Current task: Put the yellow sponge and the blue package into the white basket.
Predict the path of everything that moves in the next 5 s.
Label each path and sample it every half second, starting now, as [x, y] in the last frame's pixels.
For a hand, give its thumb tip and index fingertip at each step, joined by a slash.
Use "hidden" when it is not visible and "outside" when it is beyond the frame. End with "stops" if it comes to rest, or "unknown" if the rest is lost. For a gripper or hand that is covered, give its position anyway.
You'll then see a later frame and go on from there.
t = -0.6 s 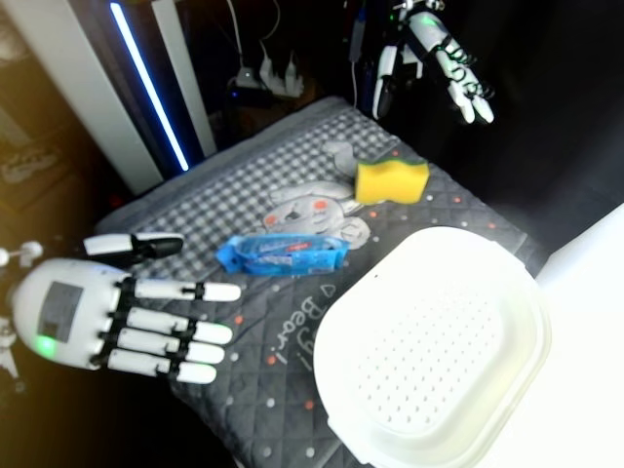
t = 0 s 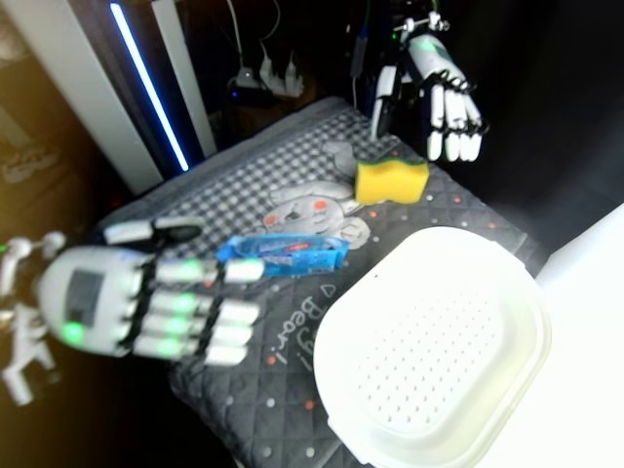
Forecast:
yellow and green sponge: [391, 181] [391, 181] [391, 181] [386, 180] [380, 179] [434, 147] [488, 178] [491, 261] [502, 274] [516, 300] [516, 300]
blue package: [283, 254] [283, 254] [283, 254] [281, 255] [278, 256] [366, 237] [447, 279] [423, 349] [409, 340] stops
left robot hand: [201, 231]/[263, 269] [230, 224]/[295, 255] [258, 216]/[327, 241] [270, 227]/[331, 244] [277, 243]/[328, 252] [365, 212]/[414, 215] [448, 251]/[503, 266] [432, 321]/[497, 351] [355, 239]/[468, 298] [201, 183]/[254, 185] [158, 180]/[203, 173]
right robot hand: [374, 139]/[433, 159] [379, 151]/[426, 182] [383, 162]/[419, 206] [384, 166]/[411, 203] [383, 167]/[403, 193] [425, 136]/[451, 183] [466, 173]/[508, 221] [456, 246]/[518, 274] [407, 185]/[560, 219] [351, 87]/[497, 103] [348, 58]/[480, 56]

